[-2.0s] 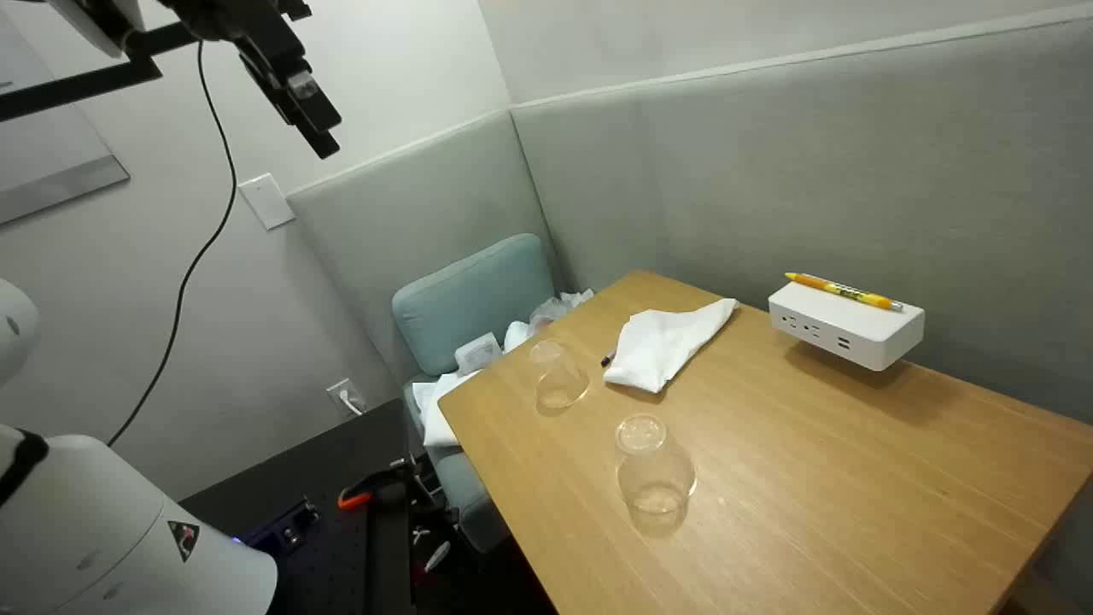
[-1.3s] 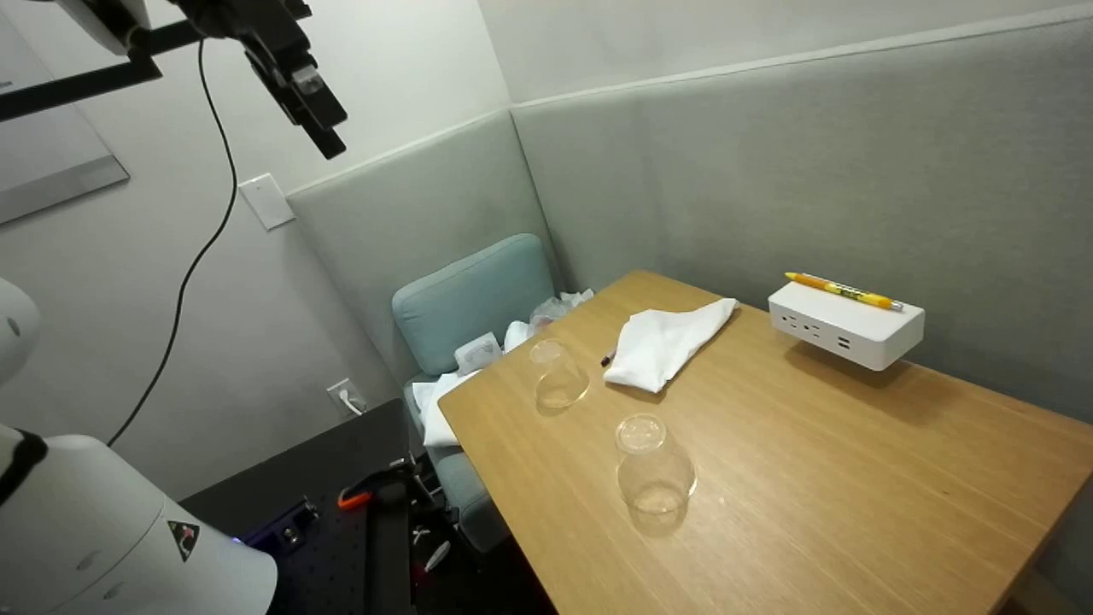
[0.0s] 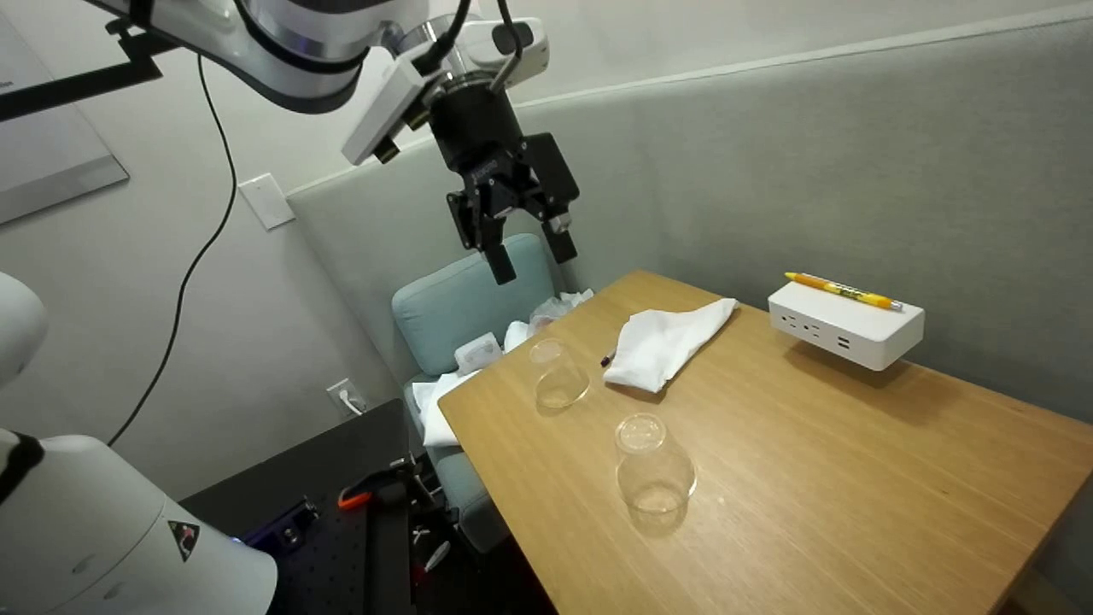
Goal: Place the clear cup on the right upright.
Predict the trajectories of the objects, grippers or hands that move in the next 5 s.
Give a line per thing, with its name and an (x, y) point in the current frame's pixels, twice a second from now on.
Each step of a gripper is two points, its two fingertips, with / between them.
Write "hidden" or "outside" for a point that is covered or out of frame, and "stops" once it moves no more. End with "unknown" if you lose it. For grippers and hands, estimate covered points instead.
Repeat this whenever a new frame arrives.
clear plastic cup: (654, 465) (654, 465) (654, 465) (654, 465) (654, 465) (654, 465) (654, 465) (654, 465) (661, 463) (661, 452) (642, 420)
gripper: (568, 259)/(511, 279) (583, 299)/(521, 332) (621, 347)/(556, 393) (624, 345)/(562, 397) (613, 360)/(563, 417) (632, 386)/(582, 443) (654, 402)/(602, 460) (665, 408)/(613, 464) (669, 424)/(634, 461) (670, 407)/(643, 442) (650, 380)/(633, 414)

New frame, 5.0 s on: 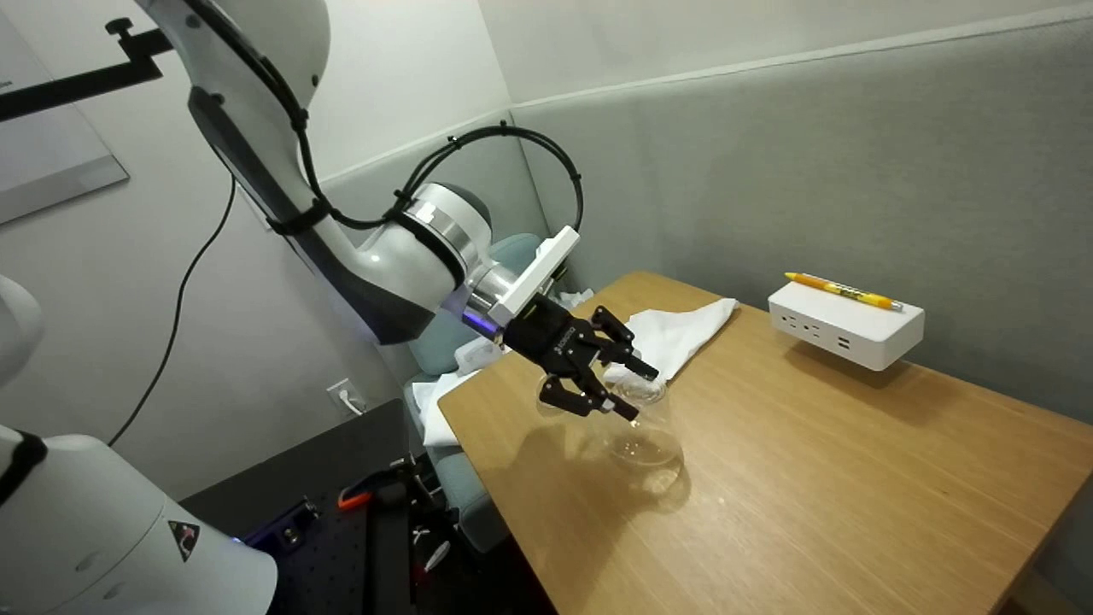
clear plastic cup: (642, 420) (640, 426) (659, 434) (661, 434) (652, 436) stops
gripper: (650, 380)/(633, 414) (649, 386)/(632, 420) (675, 389)/(667, 420) (674, 389)/(675, 420) (656, 397)/(658, 427) (645, 405)/(645, 436) (650, 387)/(650, 431) (651, 381)/(652, 423) (650, 331)/(631, 377) (635, 303)/(587, 354) (611, 300)/(561, 359)

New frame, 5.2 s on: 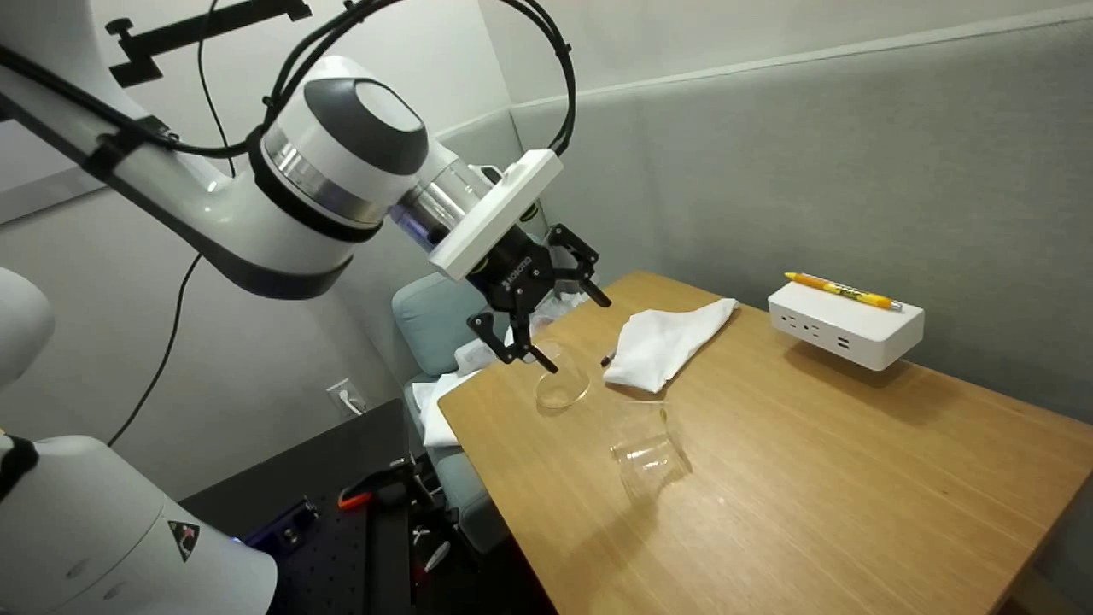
clear plastic cup: (647, 437) (647, 437) (646, 437) (642, 436) (628, 431) (625, 426) (619, 405) (617, 395) hidden (565, 432) (565, 432)
gripper: (602, 304)/(555, 364) (610, 340)/(563, 397) (640, 373)/(596, 428) (657, 401)/(628, 437) (652, 417)/(647, 423) (643, 404)/(641, 406) (641, 376)/(640, 377) (616, 411)/(614, 412) (611, 427)/(587, 438) (631, 391)/(576, 429) (610, 352)/(554, 402)

